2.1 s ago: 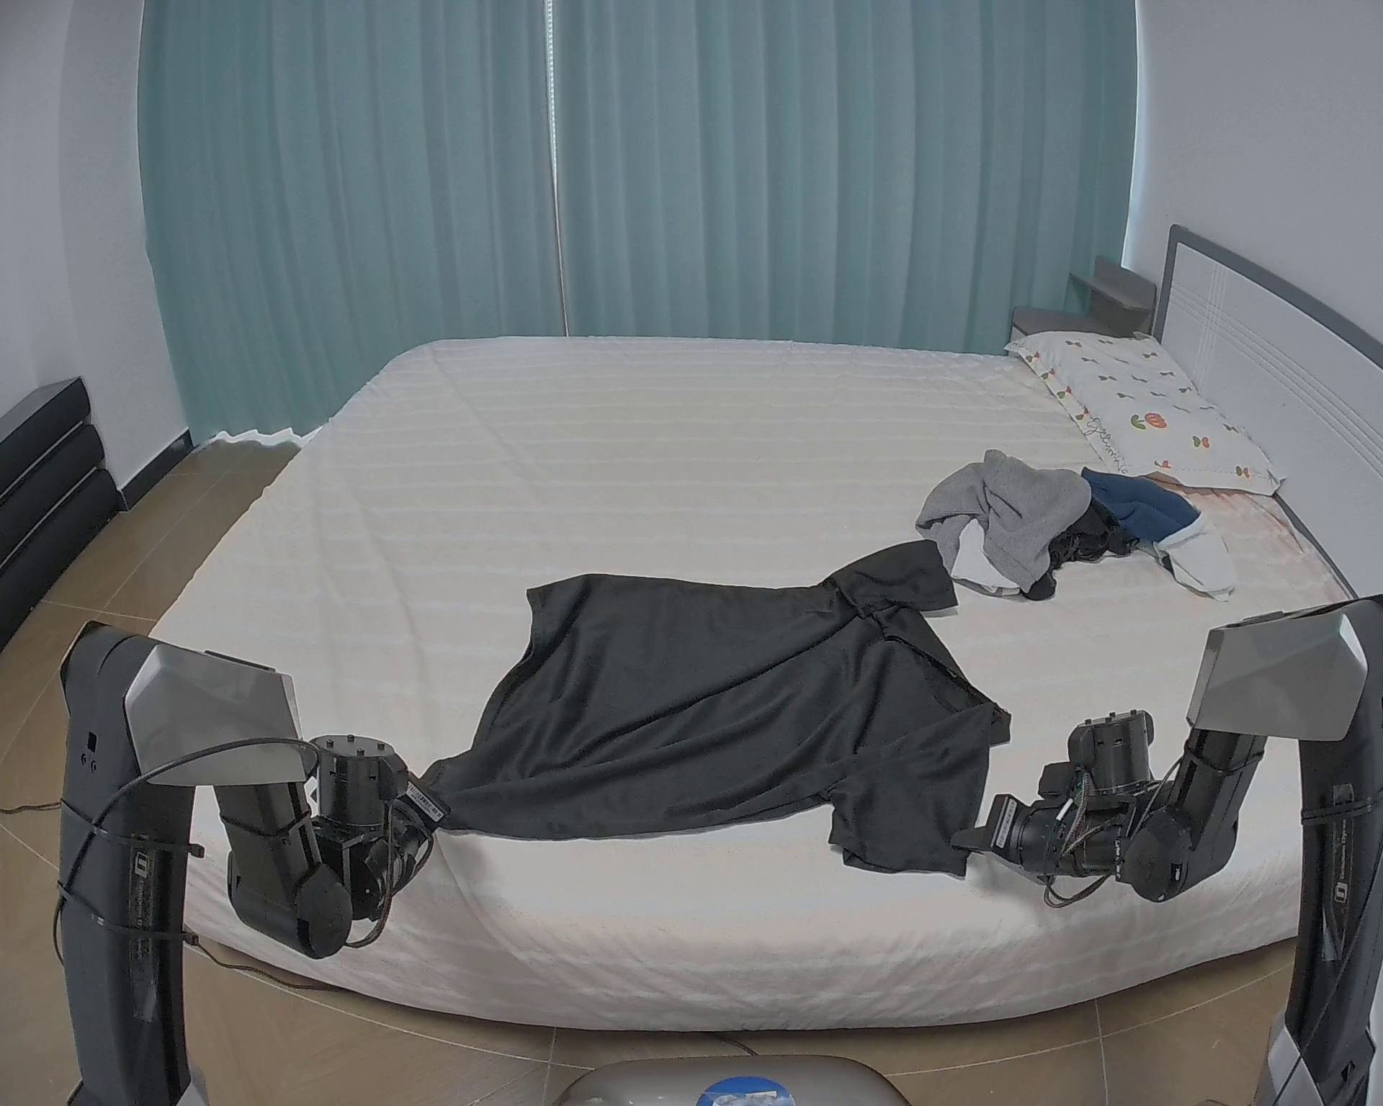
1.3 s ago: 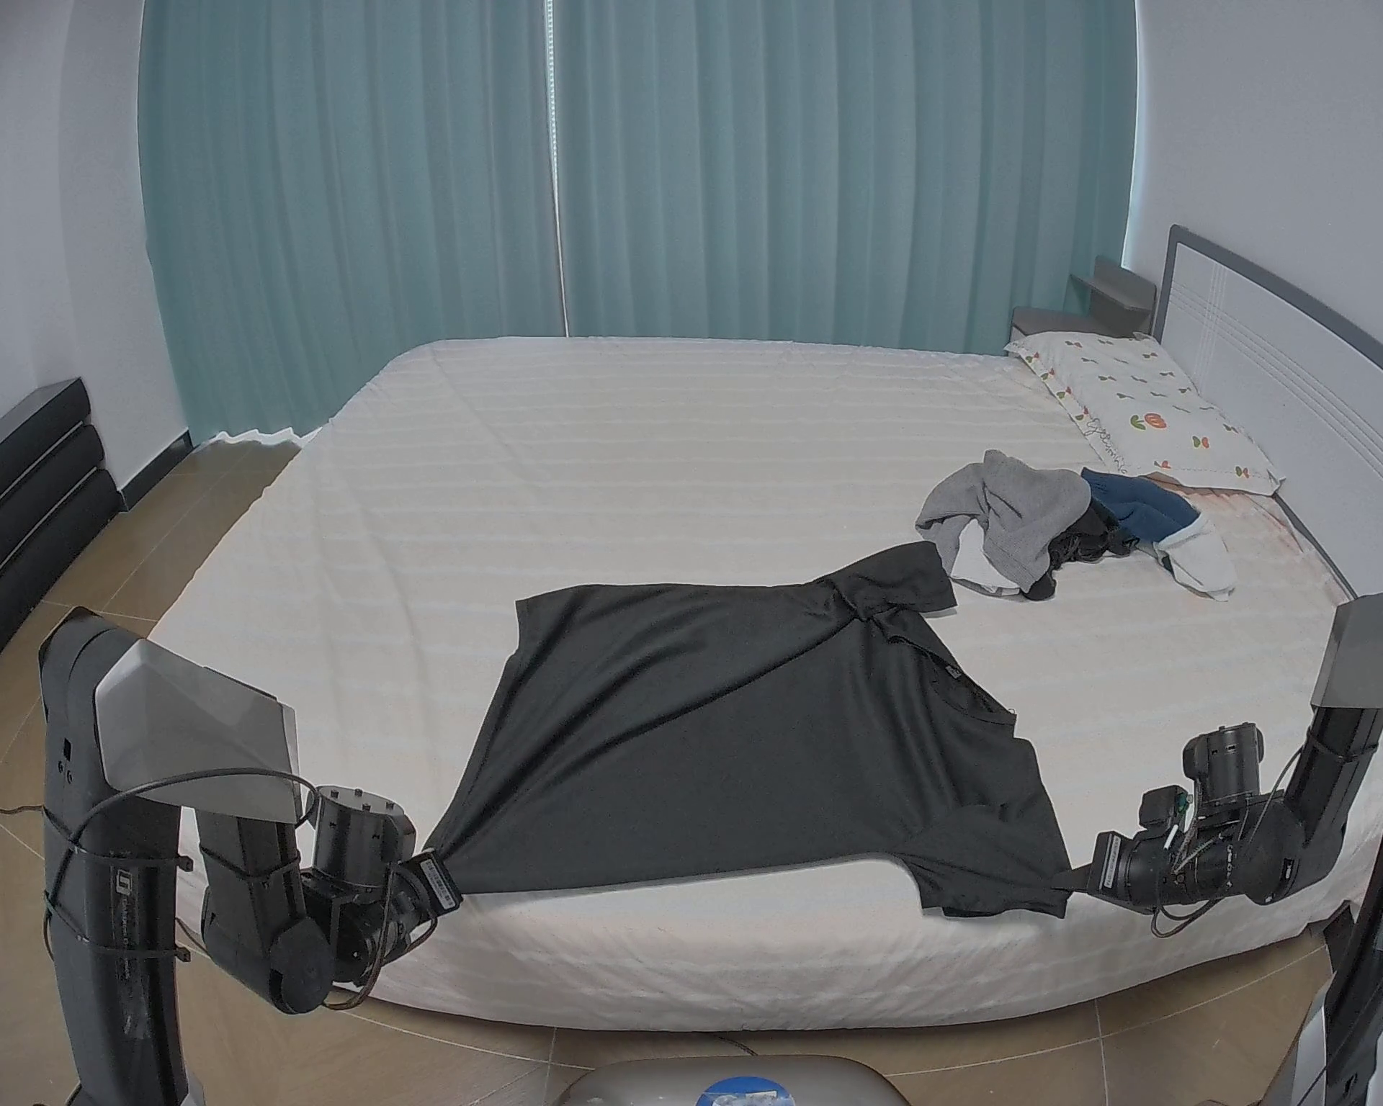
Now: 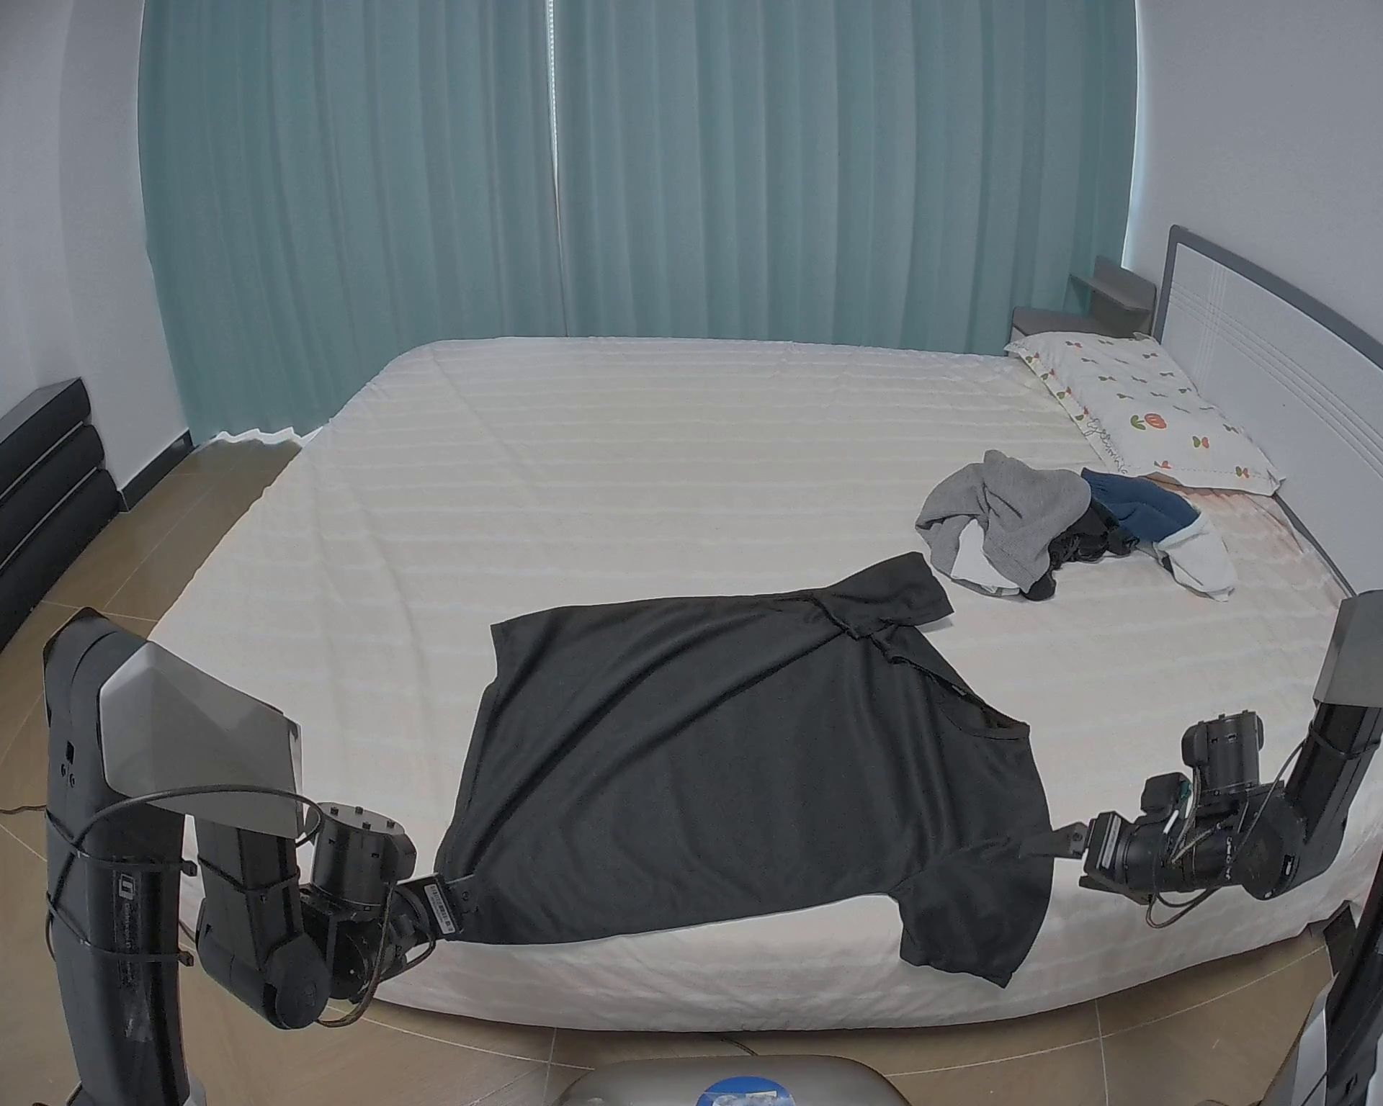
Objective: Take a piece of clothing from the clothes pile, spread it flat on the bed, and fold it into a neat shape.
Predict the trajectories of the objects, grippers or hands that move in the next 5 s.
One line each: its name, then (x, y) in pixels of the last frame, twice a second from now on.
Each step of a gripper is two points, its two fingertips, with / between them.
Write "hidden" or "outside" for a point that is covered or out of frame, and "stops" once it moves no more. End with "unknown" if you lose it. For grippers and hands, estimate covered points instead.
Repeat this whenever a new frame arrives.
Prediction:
black T-shirt: (748, 773) (748, 791) (748, 821) (748, 833) (749, 848) (750, 853) (750, 853) (750, 853) (741, 845) stops
robot's left gripper: (380, 905)/(470, 884) (384, 853)/(463, 817) (396, 823)/(467, 776) (394, 809)/(462, 759) (407, 767)/(473, 715) (445, 698)/(506, 646) (458, 700)/(515, 651) (487, 687)/(497, 679) (465, 627)/(469, 624) (462, 638)/(465, 636) (417, 650)/(473, 599)
robot's right gripper: (1026, 844)/(1084, 874) (996, 747)/(1034, 809) (988, 768)/(1027, 830) (987, 772)/(1026, 833) (985, 774)/(1024, 835) (984, 769)/(1022, 827) (980, 787)/(1018, 841) stops

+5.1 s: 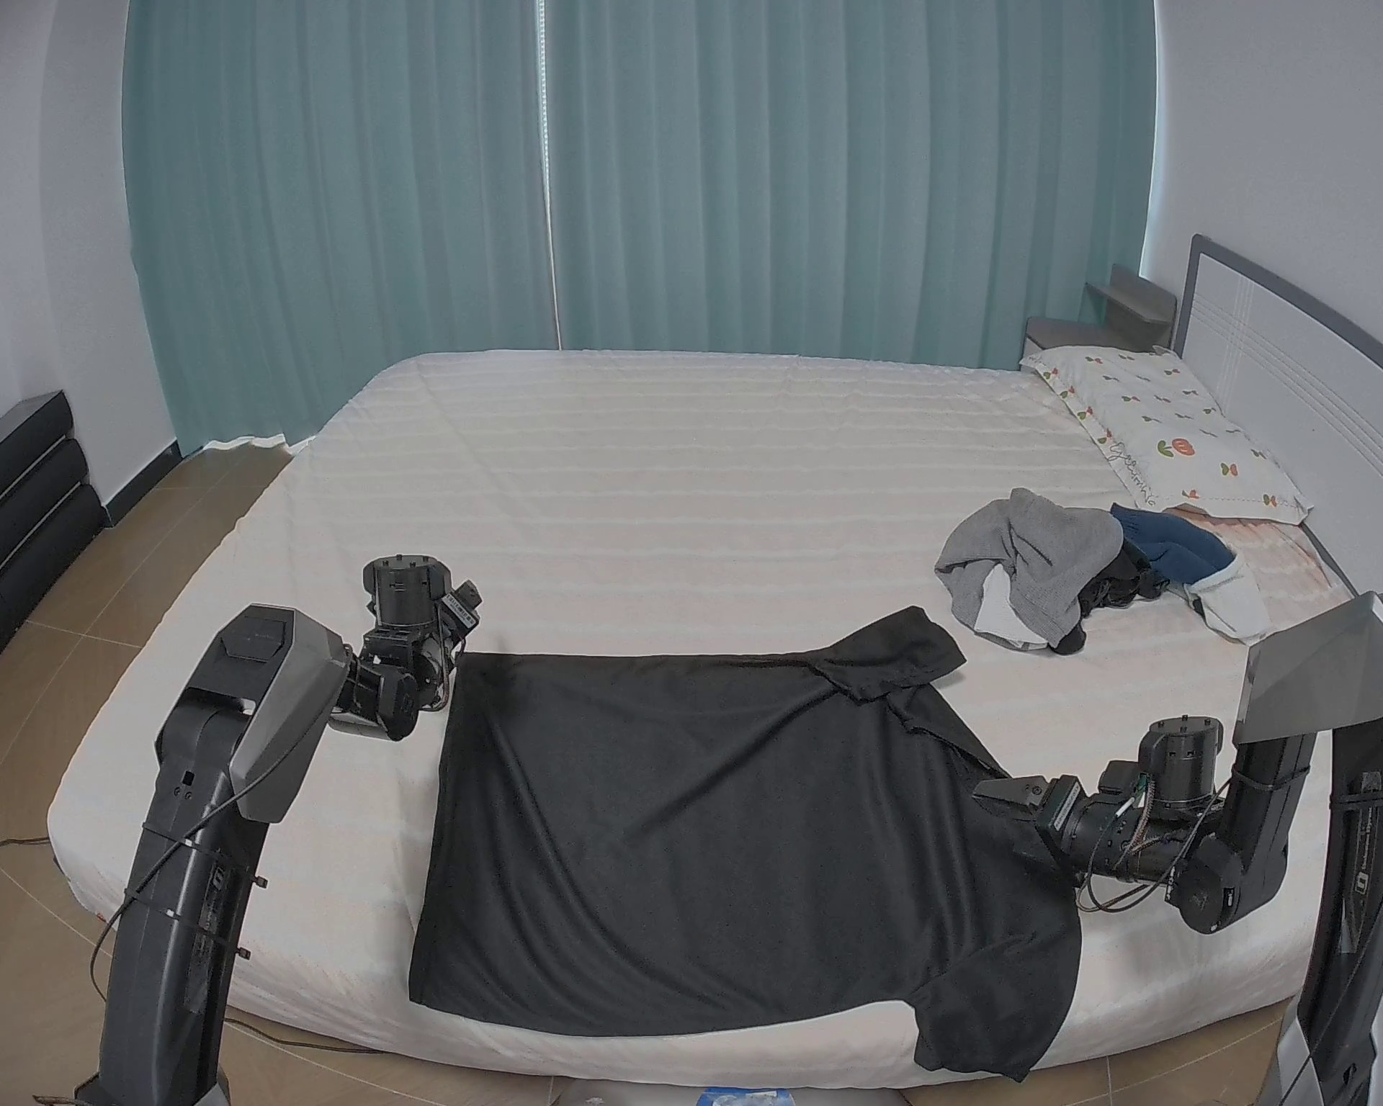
robot's left gripper: (413, 643)/(469, 591) (396, 710)/(454, 655) (393, 775)/(451, 711) (435, 788)/(484, 714) (435, 802)/(484, 730) stops
robot's right gripper: (981, 781)/(1018, 837) (982, 742)/(1024, 800) (955, 639)/(1009, 688) (917, 640)/(976, 673) (931, 611)/(939, 615) (912, 581)/(916, 583) (892, 611)/(952, 639) (906, 655)/(973, 666) (895, 696)/(965, 687) (945, 665)/(1014, 658) (992, 623)/(1055, 638)

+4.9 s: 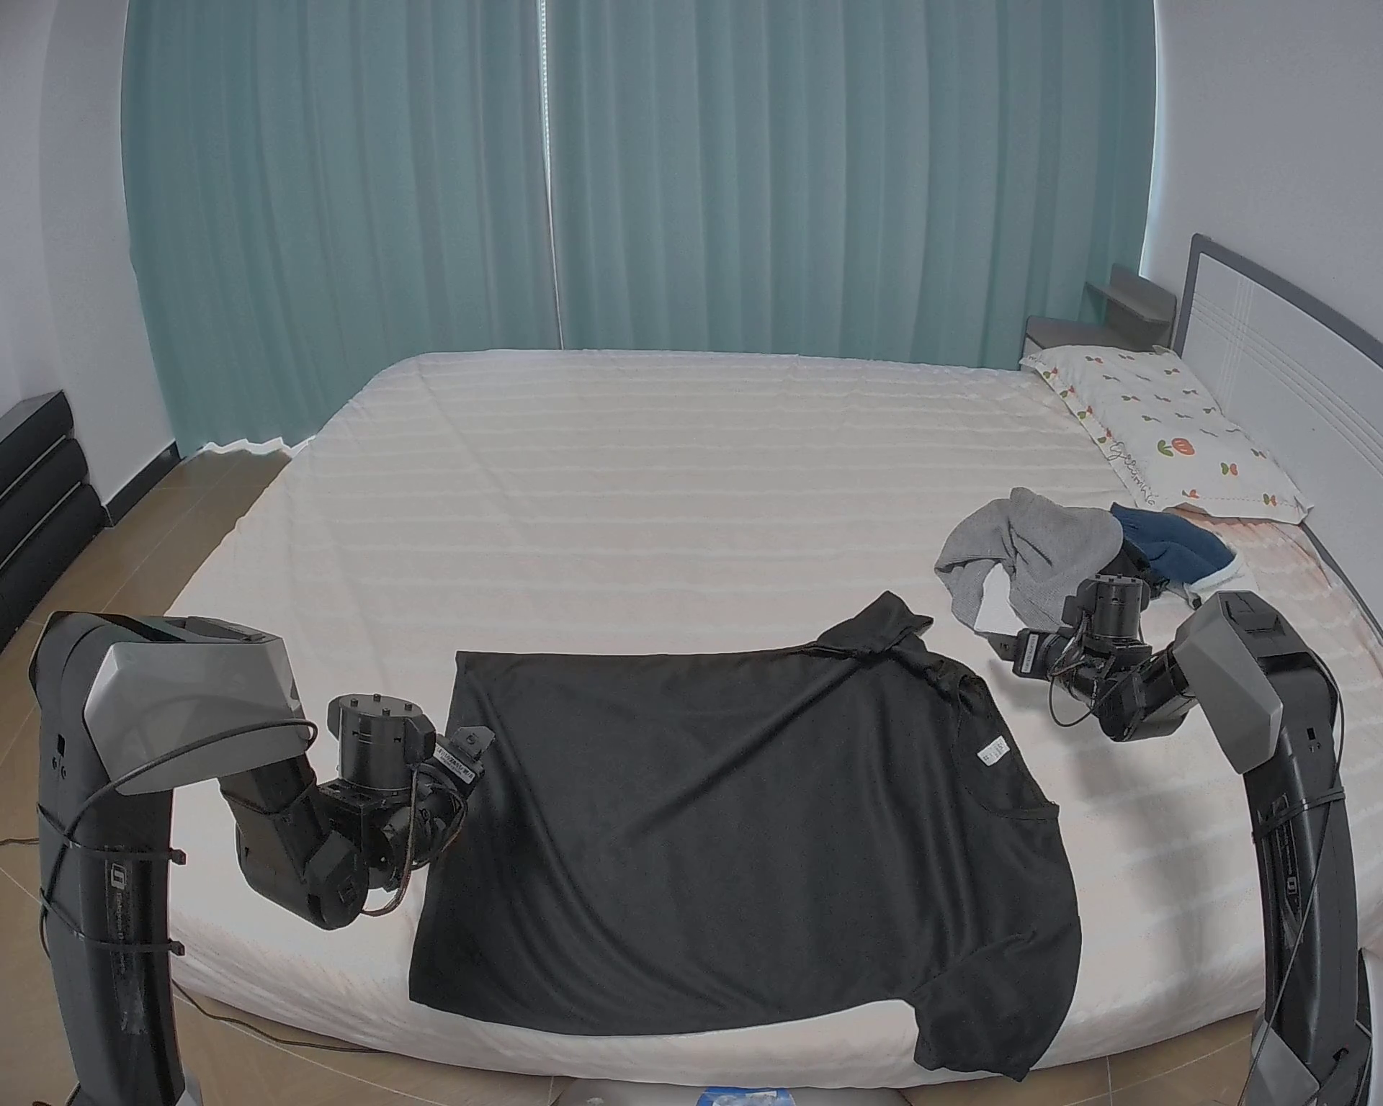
black T-shirt: (741, 838) (741, 838) (741, 838) (741, 838) (741, 838) (741, 838) (741, 838) (741, 838) (741, 838) (741, 823) (741, 808)
robot's left gripper: (437, 810)/(487, 738) (437, 810)/(487, 738) (439, 810)/(490, 738) (440, 810)/(491, 739) (440, 810)/(491, 739) (442, 811)/(492, 739) (442, 811)/(492, 740) (442, 808)/(491, 736) (439, 801)/(486, 728) (416, 777)/(459, 702) (391, 775)/(440, 704)
robot's right gripper: (994, 629)/(1059, 638) (954, 624)/(1014, 645) (939, 648)/(989, 661) (982, 638)/(985, 639) (947, 625)/(999, 649) (946, 650)/(971, 658) (972, 646)/(975, 647) (952, 624)/(1006, 655) (995, 657)/(1043, 702) (1024, 677)/(1056, 745) (1029, 684)/(1054, 755)

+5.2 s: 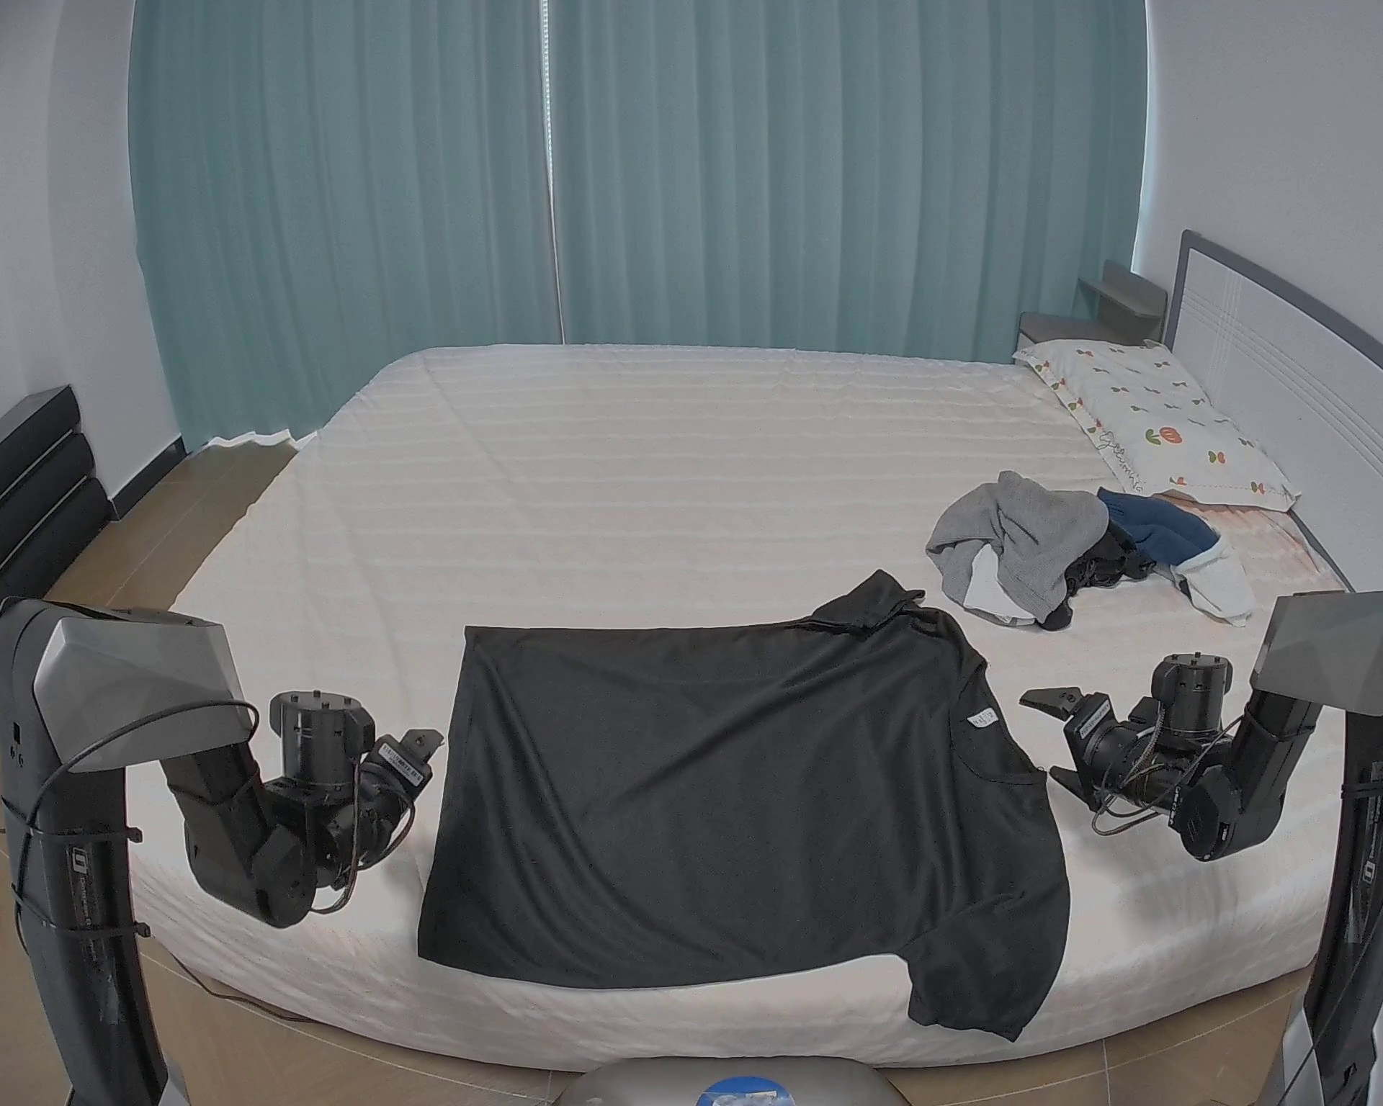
black T-shirt: (741, 801) (741, 769) (741, 742) stops
robot's left gripper: (386, 810)/(437, 739) (400, 883)/(460, 819) (416, 893)/(487, 844) (430, 877)/(503, 832) (448, 865)/(457, 859) (429, 875)/(433, 873) (411, 878)/(415, 876) (397, 845)/(401, 842) stops
robot's right gripper: (1029, 690)/(1055, 761) (1036, 724)/(1065, 792) (1028, 763)/(1059, 827) (1026, 767)/(1057, 830) (1025, 768)/(1056, 831) (1025, 772)/(1057, 835) (1022, 790)/(1062, 844) (1015, 792)/(1062, 838) (1019, 803)/(1041, 820) (1022, 780)/(1025, 782) (1002, 759)/(1047, 795)

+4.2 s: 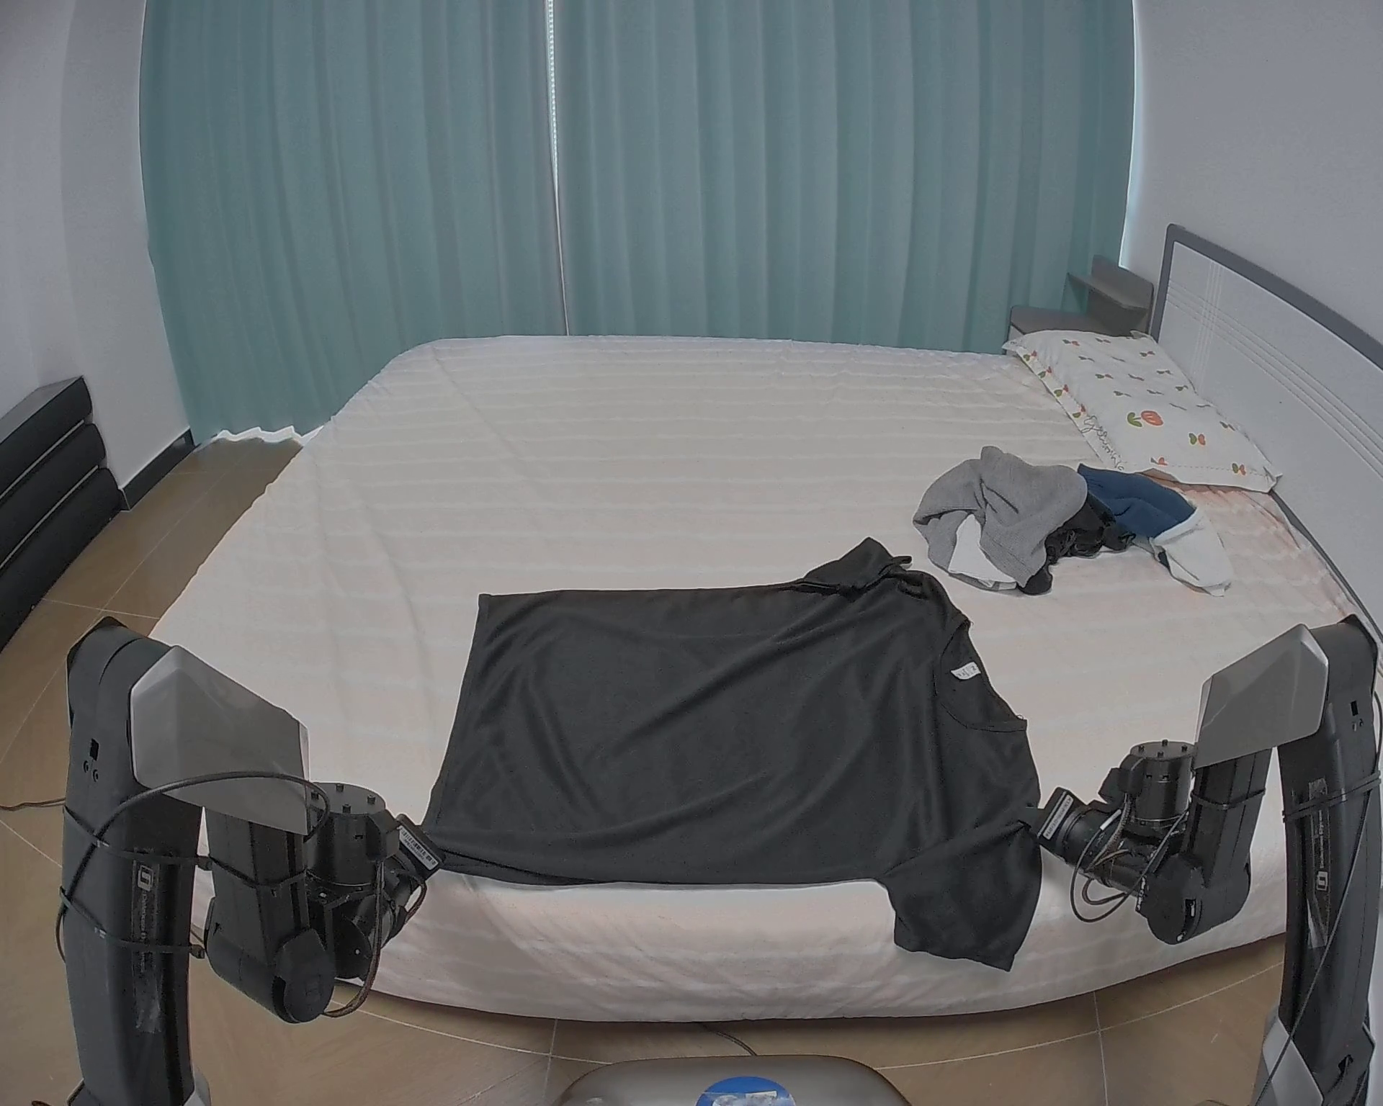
black T-shirt: (737, 739) (737, 738) (737, 737) (737, 737) (737, 737) (739, 737) (741, 741) (741, 756) (741, 771) (741, 793) (739, 782)
robot's left gripper: (404, 841)/(407, 838) (402, 839)/(406, 836) (400, 841)/(403, 838) (399, 840)/(403, 837) (400, 840)/(404, 837) (399, 838)/(402, 834) (391, 853)/(394, 850) (377, 874)/(381, 872) (371, 896)/(375, 894) (363, 927)/(368, 926) (363, 900)/(367, 898)
robot's right gripper: (1027, 806)/(1029, 807) (1015, 776)/(1018, 779) (1004, 778)/(1053, 814) (992, 825)/(1044, 848) (1005, 844)/(1013, 846) (1036, 852)/(1039, 853) (1053, 883)/(1056, 884) (1059, 915)/(1063, 915) (1066, 941)/(1069, 941) (1074, 966)/(1078, 966) (1088, 911)/(1092, 911)

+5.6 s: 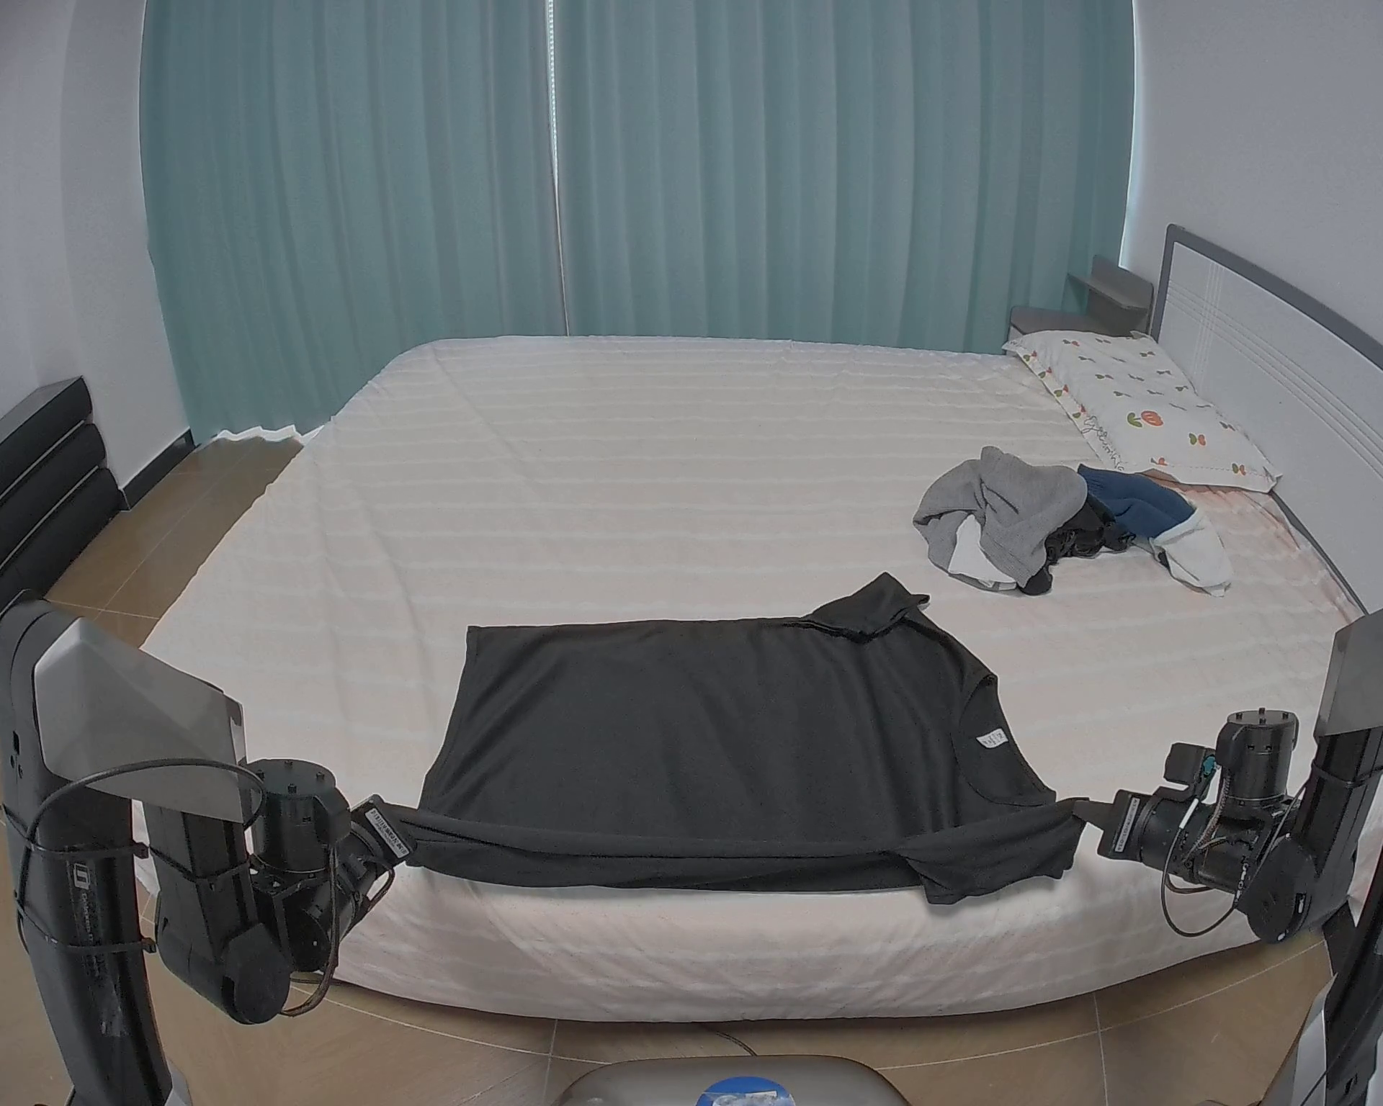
black T-shirt: (739, 754) (739, 748) (738, 743) (737, 740) (737, 739) (737, 739) (737, 739) (737, 778) (737, 792) (737, 806) (737, 812)
robot's left gripper: (371, 814)/(375, 811) (379, 804)/(383, 801) (386, 774)/(389, 771) (394, 766)/(397, 764) (409, 752)/(413, 749) (403, 759)/(434, 735) (376, 768)/(431, 708) (373, 766)/(423, 702) (386, 779)/(441, 719) (415, 833)/(484, 783) (401, 836)/(473, 789)
robot's right gripper: (1083, 798)/(1086, 798) (1080, 764)/(1084, 765) (1066, 734)/(1069, 735) (1038, 724)/(1041, 725) (1030, 714)/(1033, 716) (1008, 710)/(1032, 725) (1030, 678)/(1062, 731) (1037, 677)/(1065, 733) (1025, 676)/(1057, 734) (1027, 708)/(1058, 767) (1023, 735)/(1054, 792)

